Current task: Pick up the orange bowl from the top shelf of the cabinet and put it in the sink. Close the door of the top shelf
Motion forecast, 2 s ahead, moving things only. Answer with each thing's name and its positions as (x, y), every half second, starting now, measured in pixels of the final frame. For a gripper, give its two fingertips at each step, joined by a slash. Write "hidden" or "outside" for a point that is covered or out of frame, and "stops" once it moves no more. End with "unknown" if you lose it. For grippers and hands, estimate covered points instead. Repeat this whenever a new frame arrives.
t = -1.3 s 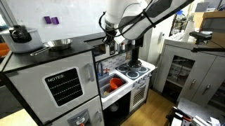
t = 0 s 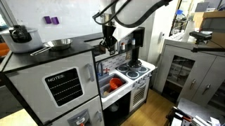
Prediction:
gripper: (110, 51)/(110, 51) (119, 57)/(119, 57) (135, 63)/(135, 63) (143, 67)/(141, 68) (143, 67)/(140, 68)

